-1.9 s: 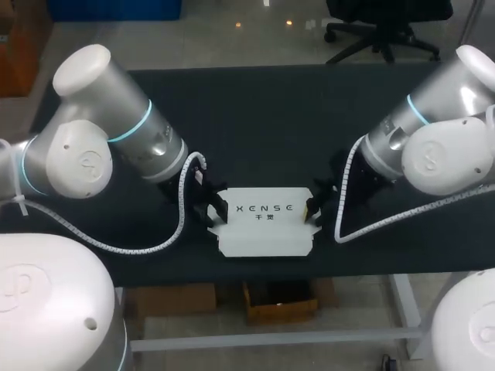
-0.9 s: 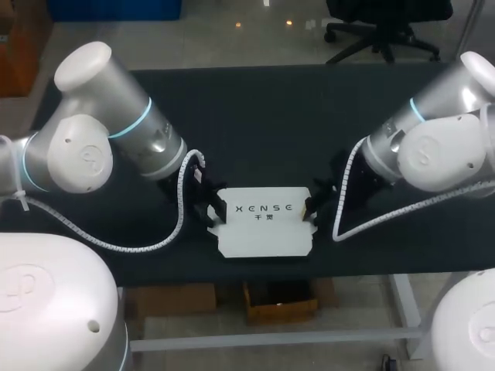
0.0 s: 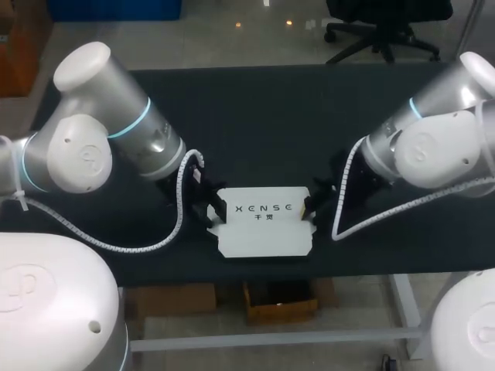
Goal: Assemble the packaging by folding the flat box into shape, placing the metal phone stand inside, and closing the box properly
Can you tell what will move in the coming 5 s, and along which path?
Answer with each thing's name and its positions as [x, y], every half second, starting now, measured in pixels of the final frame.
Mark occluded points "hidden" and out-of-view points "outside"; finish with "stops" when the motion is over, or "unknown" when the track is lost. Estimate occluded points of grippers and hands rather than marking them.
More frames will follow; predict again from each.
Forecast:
robot's left gripper: [214, 218] [214, 219] [215, 219] [215, 220] [215, 220] [216, 222] [216, 220] [216, 216] [217, 213] [218, 209] [217, 207]

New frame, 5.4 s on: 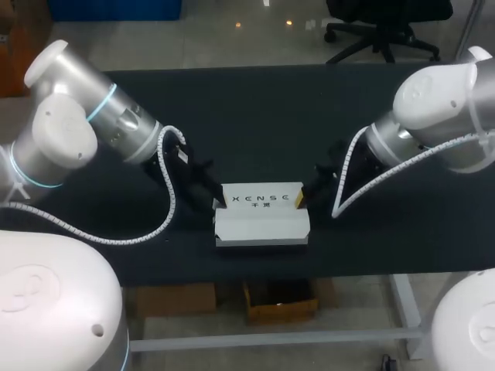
robot's left gripper: [216, 204] [216, 200] [216, 196] [216, 190] [216, 189] [213, 192] [210, 197] [212, 202] [211, 206] stops
robot's right gripper: [308, 207] [308, 206] [309, 202] [309, 197] [308, 195] [309, 198] [307, 201] [305, 203] [305, 205] [305, 208] [304, 209]

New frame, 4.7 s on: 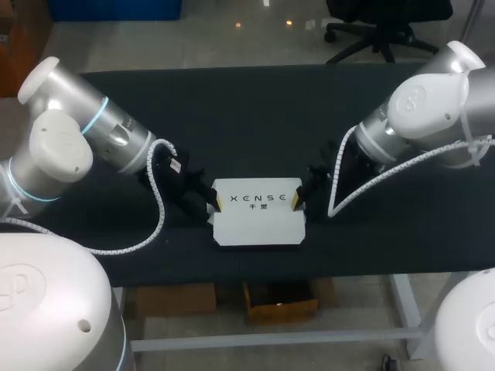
robot's left gripper: [210, 209] [211, 208] [211, 206] [214, 207] [213, 207] [213, 204] [214, 199] [214, 196] stops
robot's right gripper: [305, 209] [303, 209] [302, 209] [304, 206] [303, 204] [304, 203] [303, 197] [303, 195] [303, 197] [302, 197] [301, 194]

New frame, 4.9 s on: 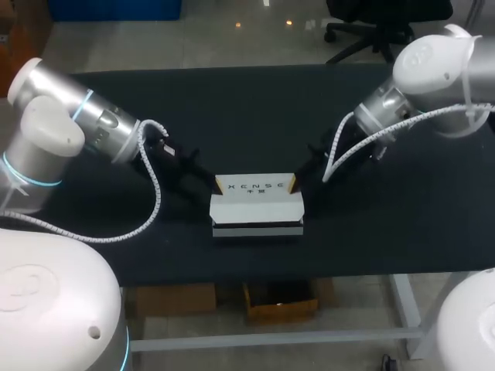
white cardboard box: [257, 205] [257, 204] [257, 203] [256, 201] [255, 199] [255, 199] [256, 198] [256, 197] [257, 196] stops
robot's left gripper: [213, 194] [212, 192] [213, 188] [213, 184] [212, 182] [212, 180] [212, 180] [213, 176] [213, 174] [214, 174] [212, 170]
robot's right gripper: [301, 194] [301, 191] [301, 188] [300, 186] [299, 183] [298, 180] [298, 177] [300, 175] stops

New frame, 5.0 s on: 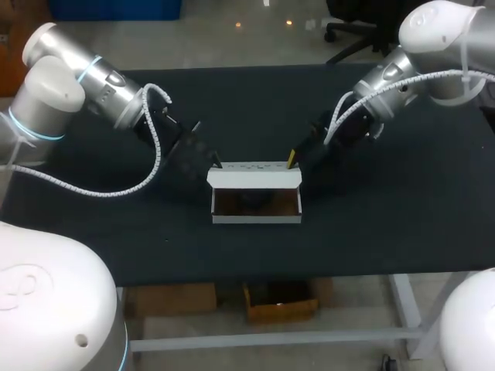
robot's left gripper: [212, 170] [210, 173] [207, 175] [206, 170] [208, 168] [217, 169] [219, 170] [210, 183] [208, 184] [211, 175] [211, 172]

